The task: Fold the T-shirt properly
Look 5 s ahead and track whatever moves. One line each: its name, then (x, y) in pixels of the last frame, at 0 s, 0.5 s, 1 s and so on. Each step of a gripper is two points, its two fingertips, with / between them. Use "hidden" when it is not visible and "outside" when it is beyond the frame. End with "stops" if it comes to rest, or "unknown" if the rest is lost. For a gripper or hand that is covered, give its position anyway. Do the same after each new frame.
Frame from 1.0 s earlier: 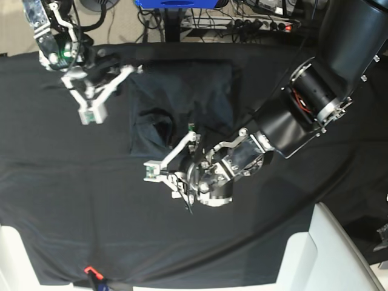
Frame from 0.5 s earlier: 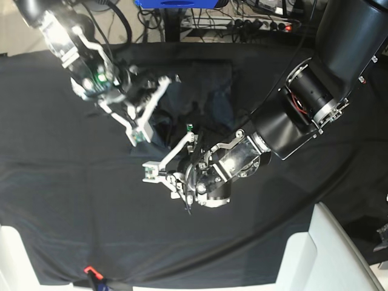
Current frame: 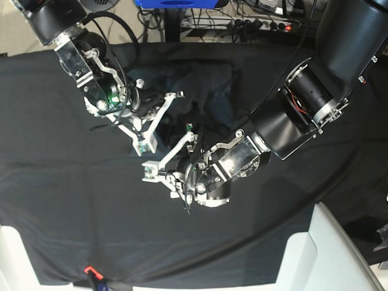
robot's left gripper: (171, 172)/(171, 148) (175, 176)/(174, 152) (172, 172)/(172, 148) (181, 201)/(177, 178) (189, 163)/(187, 138) (198, 134)/(198, 133) (209, 133)/(209, 133) (206, 158)/(206, 158) (217, 190)/(217, 190) (205, 155)/(205, 155) (284, 126)/(284, 126)
robot's right gripper: (159, 118)/(159, 118) (151, 139)/(151, 139) (121, 162)/(121, 162) (124, 159)/(124, 159) (131, 140)/(130, 140) (132, 140)/(132, 140) (132, 133)/(132, 133) (133, 130)/(132, 130) (134, 130)/(134, 130) (133, 143)/(133, 143) (156, 138)/(156, 138)

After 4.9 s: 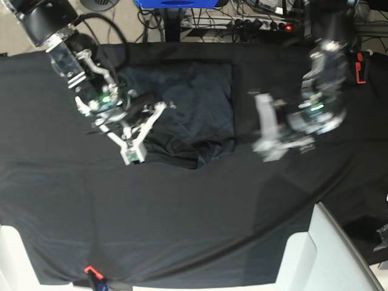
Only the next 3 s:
robot's left gripper: (262, 131)/(262, 131) (314, 92)/(314, 91) (315, 81)/(315, 81) (314, 73)/(314, 73) (303, 25)/(303, 25) outside (240, 18)/(240, 18)
robot's right gripper: (153, 134)/(152, 134) (154, 149)/(154, 149) (156, 161)/(155, 162) (157, 180)/(157, 180) (89, 86)/(89, 86) (87, 9)/(86, 10) outside

